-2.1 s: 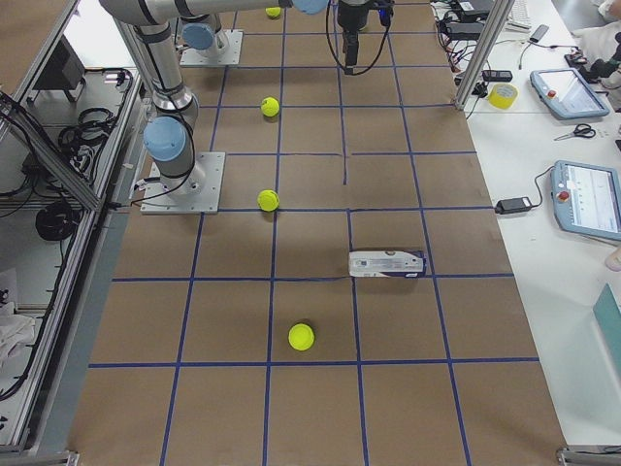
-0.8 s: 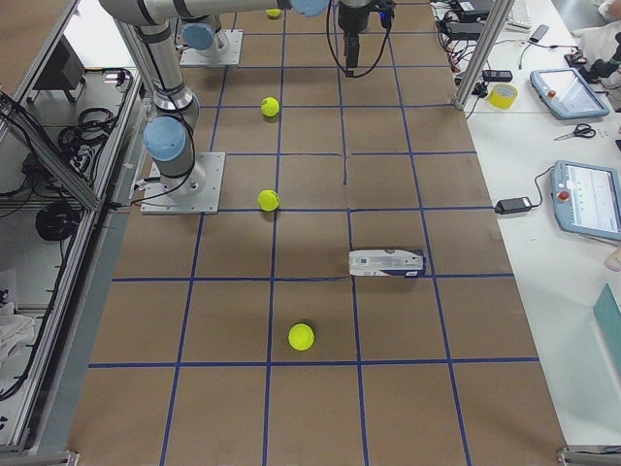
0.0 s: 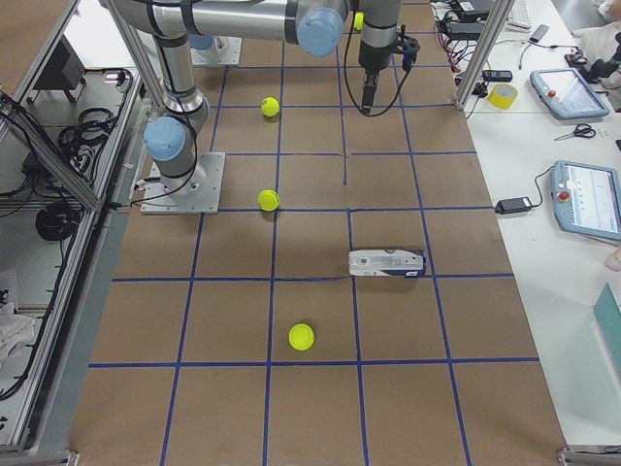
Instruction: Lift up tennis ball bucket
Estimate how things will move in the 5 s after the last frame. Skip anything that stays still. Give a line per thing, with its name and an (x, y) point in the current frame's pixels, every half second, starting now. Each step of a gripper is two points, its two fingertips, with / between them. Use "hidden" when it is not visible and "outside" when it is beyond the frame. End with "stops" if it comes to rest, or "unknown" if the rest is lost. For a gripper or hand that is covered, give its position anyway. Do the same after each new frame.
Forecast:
white tennis ball can: (387, 263) (387, 263) (387, 263) (389, 257) (390, 251) (391, 231) (392, 177) (393, 124) (390, 94) (385, 84) (382, 80)
robot's right gripper: (369, 91)/(366, 112) (396, 166)/(393, 189) (395, 229)/(397, 254) (386, 246)/(389, 271) (382, 253)/(385, 275) (392, 223)/(399, 242) (395, 163)/(413, 174) (388, 114)/(408, 111) (382, 96)/(400, 89) (377, 85)/(394, 79) (369, 82)/(389, 75)

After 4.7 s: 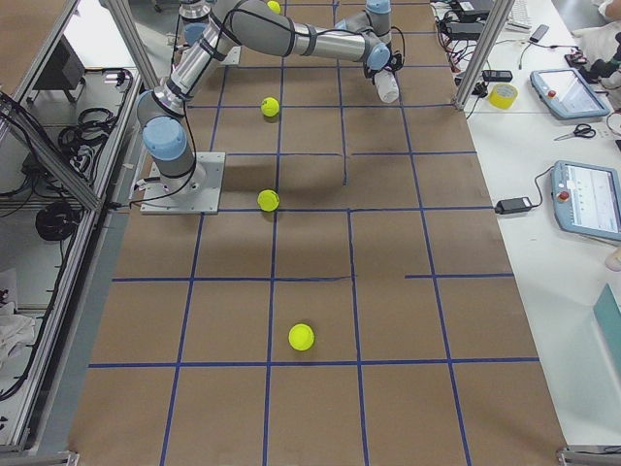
robot's left gripper: outside outside outside outside (363, 5)/(369, 10) (369, 30)/(376, 34) (371, 46)/(378, 48) (370, 56)/(377, 57) (370, 60)/(379, 60) (371, 64)/(379, 63) (377, 64)/(378, 63)
robot's right gripper: (374, 83)/(392, 78) (368, 79)/(388, 73) (375, 81)/(399, 78) (367, 93)/(394, 96) (359, 75)/(378, 86) (363, 56)/(370, 72) (351, 55)/(355, 73) stops

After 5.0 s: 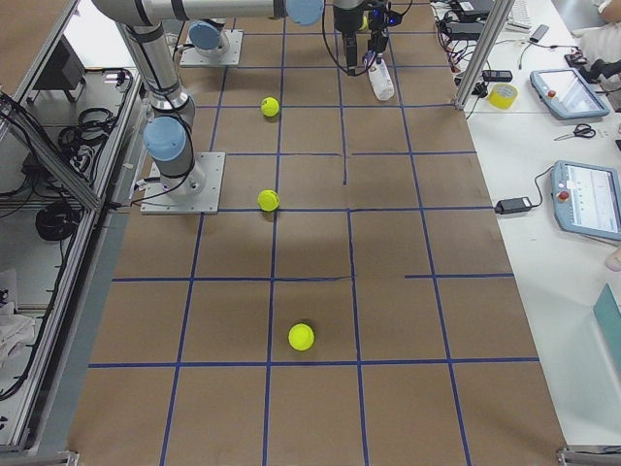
white tennis ball can: (378, 76) (382, 67) (386, 58) (382, 59) (379, 60) stops
robot's left gripper: (376, 64)/(378, 64) (386, 51)/(387, 51) (391, 44)/(391, 44) (386, 44)/(386, 44) (381, 49)/(381, 49) (380, 55)/(380, 55) (374, 52)/(375, 58) (372, 26)/(374, 39) (368, 3)/(370, 16) outside outside

